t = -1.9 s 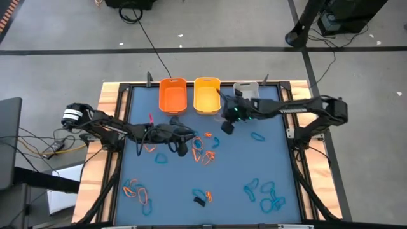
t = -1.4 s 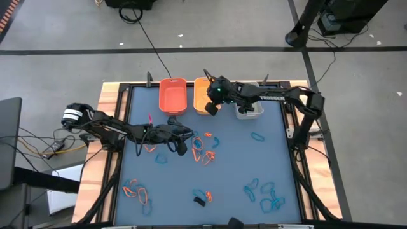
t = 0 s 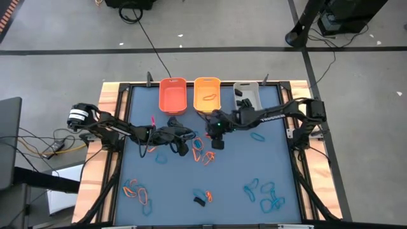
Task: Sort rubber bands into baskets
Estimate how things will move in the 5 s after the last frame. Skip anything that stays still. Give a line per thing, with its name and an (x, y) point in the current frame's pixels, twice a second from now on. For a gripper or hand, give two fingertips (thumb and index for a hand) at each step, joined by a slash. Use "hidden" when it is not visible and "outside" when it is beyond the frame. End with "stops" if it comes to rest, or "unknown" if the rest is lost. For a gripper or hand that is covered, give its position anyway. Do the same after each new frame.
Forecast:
small curled orange rubber band: (208, 135) (208, 135) (207, 135) (205, 136) (204, 136) (203, 137) (202, 133) (206, 112) (211, 101) (211, 103) (211, 104)
robot's left gripper: (192, 132)/(194, 135) (193, 132)/(194, 135) (193, 132)/(194, 135) (197, 135)/(198, 138) (202, 136)/(203, 139) (197, 129)/(199, 132) (201, 134)/(202, 137) (201, 135)/(202, 138) (200, 135)/(201, 138) (186, 132)/(187, 135) (160, 139)/(161, 141)
robot's right gripper: (207, 136)/(207, 130) (210, 137)/(210, 131) (209, 137)/(209, 134) (208, 137)/(208, 137) (206, 136)/(206, 136) (205, 138)/(205, 138) (205, 137)/(205, 137) (207, 106)/(207, 106) (210, 101)/(212, 97) (211, 116)/(213, 109) (221, 141)/(222, 134)

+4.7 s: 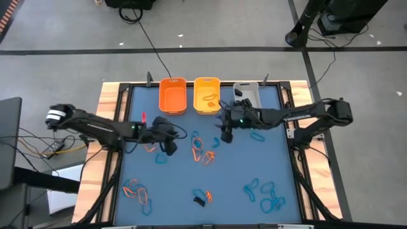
orange rubber band: (149, 148) hidden hidden hidden hidden hidden hidden hidden (176, 144) (191, 144) (206, 144)
robot's left gripper: (176, 134)/(178, 136) (152, 140)/(154, 142) (147, 144)/(148, 146) (146, 143)/(146, 144) (174, 139)/(174, 139) (163, 142)/(163, 142) (158, 139)/(161, 143) (161, 142)/(162, 143) (177, 146)/(177, 146) (192, 146)/(192, 146) (209, 148)/(209, 148)
robot's right gripper: (214, 126)/(216, 119) (224, 149)/(224, 142) (225, 152)/(226, 144) (224, 152)/(225, 144) (222, 152)/(223, 144) (222, 152)/(223, 144) (222, 152)/(223, 144) (222, 152)/(223, 144) (221, 152)/(222, 144) (217, 152)/(217, 144) (215, 143)/(215, 135)

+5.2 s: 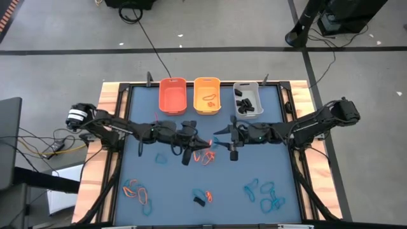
orange rubber band: (211, 144) (210, 141) (211, 140) (209, 133) (208, 118) (206, 103) (208, 100) (210, 102) stops
robot's left gripper: (210, 145)/(210, 145) (210, 142)/(210, 142) (210, 141)/(210, 141) (207, 136)/(207, 136) (196, 124)/(198, 127) (190, 134)/(191, 137) (191, 135)/(192, 138) (192, 139)/(194, 141) stops
robot's right gripper: (213, 142)/(213, 134) (212, 138)/(212, 132) (207, 139)/(207, 134) (205, 128)/(205, 128) (206, 102)/(206, 102) (204, 98)/(206, 95) (207, 95)/(213, 86) (211, 93)/(214, 83) (209, 95)/(210, 85) (213, 96)/(217, 87) (211, 106)/(213, 98)

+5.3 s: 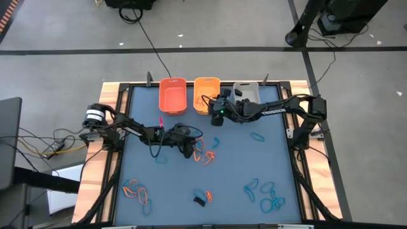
orange rubber band: (209, 97) (210, 98) (214, 108) (216, 112) (217, 113) (217, 113) (217, 113) (217, 113) (208, 104) (211, 103) (214, 101)
small curled orange rubber band: hidden hidden hidden (214, 118) (214, 118) (214, 118) (214, 118) (214, 118) (207, 111) (211, 109) (214, 107)
yellow plastic basket: (207, 96) (208, 98) (214, 107) (214, 108) (214, 108) (214, 108) (213, 108) (213, 108) (206, 101) (209, 100) (211, 99)
human hand: outside outside outside outside outside outside outside (254, 227)/(257, 219) (244, 222)/(240, 211) (241, 216)/(238, 202) (239, 212)/(235, 196)
robot's right gripper: (211, 106)/(213, 98) (211, 113)/(214, 105) (209, 118)/(211, 110) (221, 122)/(222, 114) (224, 116)/(224, 113) (223, 97)/(224, 96) (229, 95)/(229, 93) (226, 97)/(228, 93) (213, 86)/(213, 85) (213, 82)/(213, 82) (212, 81)/(212, 78)

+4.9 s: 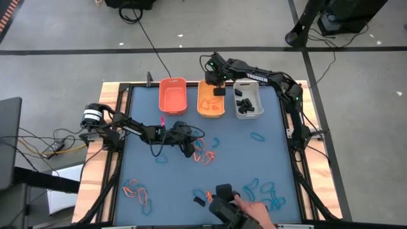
orange rubber band: (207, 159) (207, 159) (207, 159) (207, 159) (207, 159) (208, 157) (207, 138) (209, 122) (212, 109) (214, 98) (214, 98)
robot's right gripper: (212, 82)/(212, 80) (209, 95)/(209, 90) (209, 124)/(208, 119) (208, 149)/(207, 144) (207, 157)/(207, 152) (209, 154)/(209, 153) (207, 137)/(207, 137) (213, 98)/(214, 97) (214, 95)/(218, 89) (206, 123)/(208, 115) (212, 156)/(212, 148)

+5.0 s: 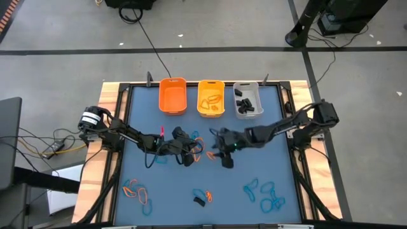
narrow orange rubber band: (211, 155) (211, 155) (211, 155) (208, 131) (211, 101) stops
robot's left gripper: (197, 144)/(197, 144) (197, 143)/(197, 144) (197, 142)/(197, 143) (197, 141)/(197, 141) (197, 140)/(197, 141) (196, 139)/(197, 140) (194, 154)/(194, 156) (194, 156)/(193, 159) (196, 156)/(192, 163) (198, 156)/(196, 160) (198, 154)/(196, 158)
robot's right gripper: (212, 156)/(212, 148) (213, 163)/(212, 155) (213, 157)/(213, 156) (209, 138)/(210, 138) (213, 100)/(213, 100) (213, 100)/(216, 97) (207, 128)/(208, 122) (206, 137)/(207, 130) (211, 145)/(211, 138) stops

